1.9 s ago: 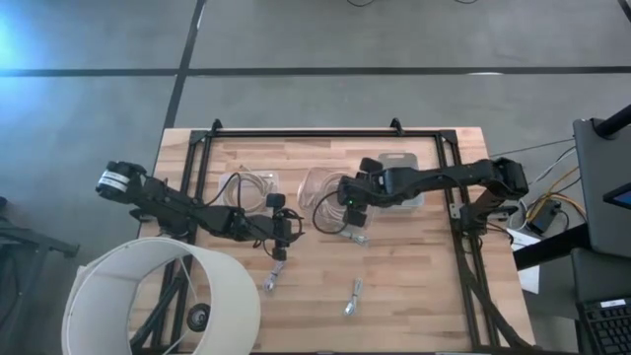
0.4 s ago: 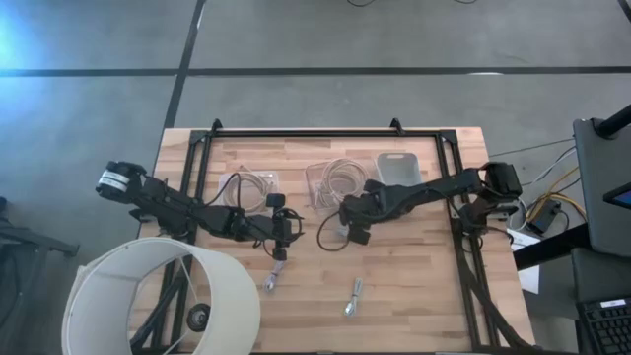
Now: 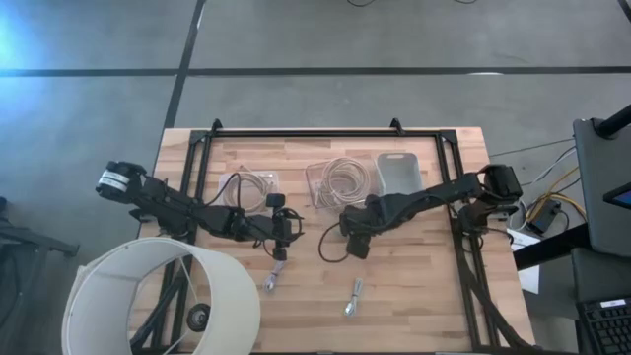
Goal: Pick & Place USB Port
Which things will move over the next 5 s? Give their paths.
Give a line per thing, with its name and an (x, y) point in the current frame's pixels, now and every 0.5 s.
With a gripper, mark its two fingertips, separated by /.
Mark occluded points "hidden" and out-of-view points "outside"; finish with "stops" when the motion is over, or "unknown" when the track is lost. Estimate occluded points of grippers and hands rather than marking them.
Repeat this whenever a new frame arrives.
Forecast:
robot's right gripper: (356, 233)/(359, 226) (354, 240)/(357, 233) (353, 240)/(355, 235) (366, 233)/(366, 232) (401, 180)/(401, 180) (399, 170)/(399, 170) (399, 174)/(400, 174) (397, 178)/(399, 173) (397, 172)/(400, 166) (375, 214)/(375, 206) (360, 274)/(356, 266)

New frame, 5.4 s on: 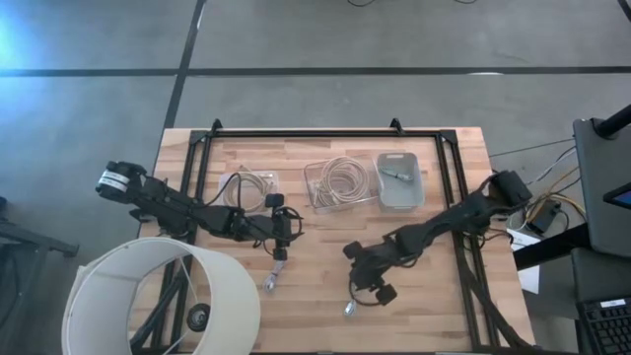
bundled white USB cable: (354, 297) (354, 294) (356, 285) (366, 247) (393, 191) (401, 174) hidden hidden hidden hidden hidden
robot's left gripper: (303, 218)/(305, 231) (303, 218)/(305, 231) (303, 218)/(304, 231) (303, 218)/(305, 231) (304, 218)/(304, 230) (304, 217)/(304, 230) (304, 217)/(305, 230) (304, 217)/(304, 230) (304, 217)/(304, 230) (300, 221)/(302, 234) (286, 237)/(289, 248)
robot's right gripper: (355, 290)/(352, 284) (361, 288)/(358, 283) (362, 289)/(362, 289) (371, 251)/(371, 251) (410, 181)/(411, 180) (412, 181)/(412, 180) (410, 189)/(410, 189) (406, 192)/(406, 192) (405, 193)/(407, 187) (404, 188)/(407, 182) (380, 180)/(384, 174)

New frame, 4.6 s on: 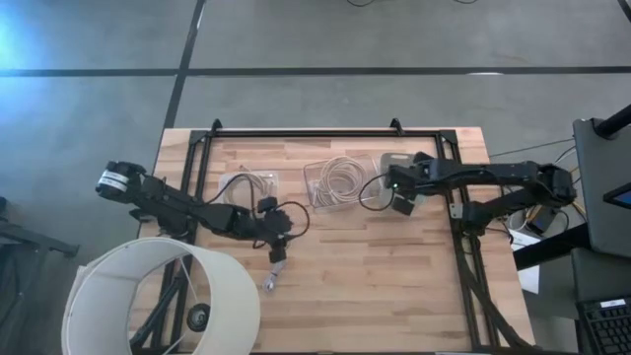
bundled white USB cable: (274, 275) (274, 275) (274, 275) (273, 275) (291, 262) (316, 241) (321, 235) stops
robot's left gripper: (295, 223)/(297, 235) (283, 240)/(287, 250) (278, 254)/(282, 264) (277, 258)/(280, 267) (294, 258)/(294, 258) (320, 237)/(321, 238) (320, 230)/(320, 230) stops
robot's right gripper: (403, 186)/(406, 180) (373, 183)/(377, 175) (356, 199)/(359, 190) (348, 196)/(350, 186) (342, 206)/(343, 195) (330, 233)/(329, 223) (323, 240)/(321, 231) (321, 238)/(320, 231) (321, 234)/(321, 234) (323, 228)/(323, 228) (324, 228)/(324, 228)

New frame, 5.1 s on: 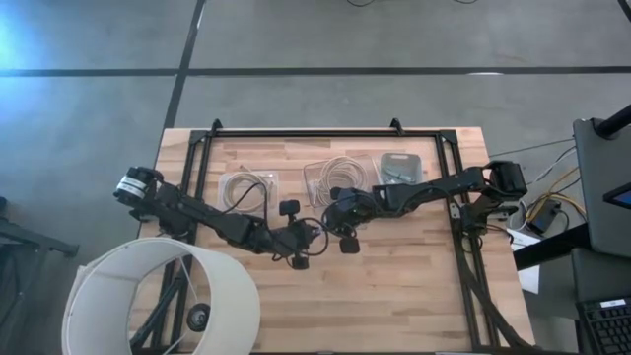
bundled white USB cable: (320, 234) (322, 232) (350, 218) (382, 198) (398, 185) (400, 185) (400, 190) (400, 195) stops
robot's right gripper: (324, 227)/(324, 227) (327, 228)/(327, 228) (349, 231)/(349, 231) (389, 195)/(389, 195) (409, 188)/(409, 188) (412, 187)/(412, 187) (408, 192)/(408, 192) (406, 200)/(406, 200) stops

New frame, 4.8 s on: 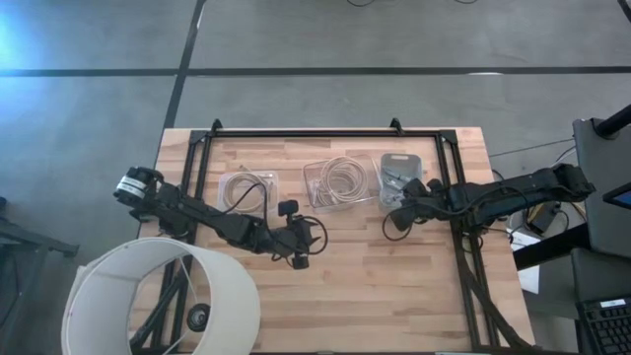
robot's left gripper: (318, 223)/(320, 234) (318, 223)/(320, 234) (318, 223)/(320, 234) (318, 223)/(320, 234) (318, 223)/(320, 234) (318, 223)/(320, 234) (318, 223)/(320, 234) (318, 223)/(320, 234) (318, 223)/(320, 234) (316, 217)/(319, 227) (290, 190)/(296, 200)
robot's right gripper: (402, 201)/(402, 201) (402, 203)/(402, 203) (402, 203)/(402, 203) (400, 202)/(400, 202) (396, 204)/(401, 200) (397, 199)/(402, 194) (396, 194)/(401, 189) (393, 192)/(398, 188) (386, 191)/(390, 186) (378, 188)/(381, 183) (376, 182)/(379, 178)

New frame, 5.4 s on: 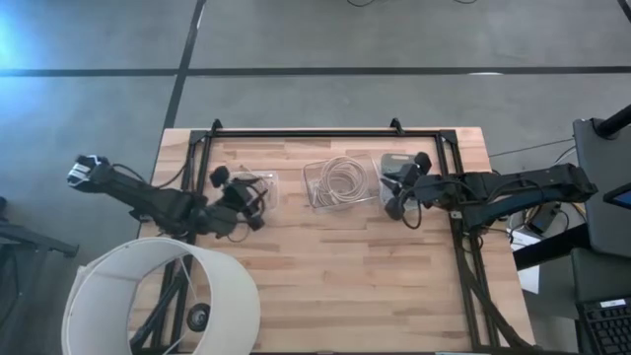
robot's left gripper: (261, 177)/(268, 186) (244, 177)/(251, 185) (235, 173)/(241, 182) (230, 175)/(236, 183) (229, 176)/(234, 185) (234, 181)/(238, 190) (234, 181)/(238, 190) (236, 182)/(240, 192) (239, 186)/(243, 196) stops
robot's right gripper: (382, 179)/(384, 176) (387, 180)/(390, 176) (399, 178)/(401, 174) (401, 182)/(403, 178) (410, 180)/(411, 176) (414, 181)/(415, 177) (409, 183)/(410, 179) (406, 185)/(407, 181) (400, 196)/(401, 192) (397, 209)/(397, 205) (395, 212)/(395, 207)

